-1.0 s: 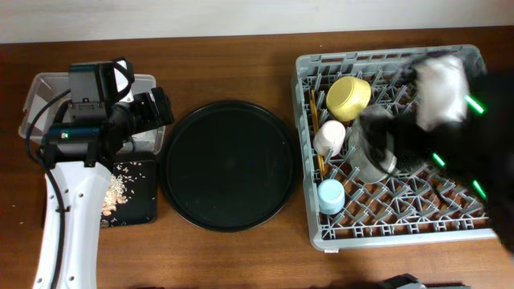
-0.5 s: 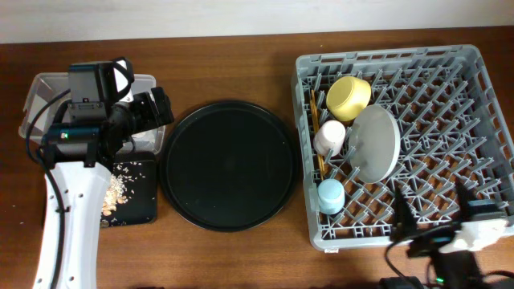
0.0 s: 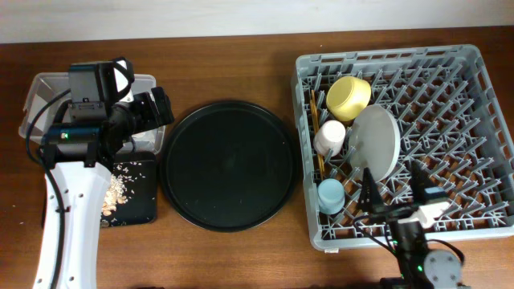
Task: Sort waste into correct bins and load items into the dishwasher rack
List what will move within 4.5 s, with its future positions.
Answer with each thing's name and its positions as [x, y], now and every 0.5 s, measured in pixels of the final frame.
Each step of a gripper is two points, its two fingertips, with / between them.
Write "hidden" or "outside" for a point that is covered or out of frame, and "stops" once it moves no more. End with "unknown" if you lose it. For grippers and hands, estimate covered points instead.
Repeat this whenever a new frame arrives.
left gripper: [79, 125]/[159, 110] [79, 125]/[159, 110] [79, 125]/[159, 110] [78, 127]/[159, 111] [104, 152]/[166, 147] [134, 180]/[175, 185] [132, 178]/[177, 180] [136, 181]/[181, 185] stops
right gripper: [366, 168]/[414, 162] [357, 174]/[400, 169] [355, 176]/[397, 171] stops

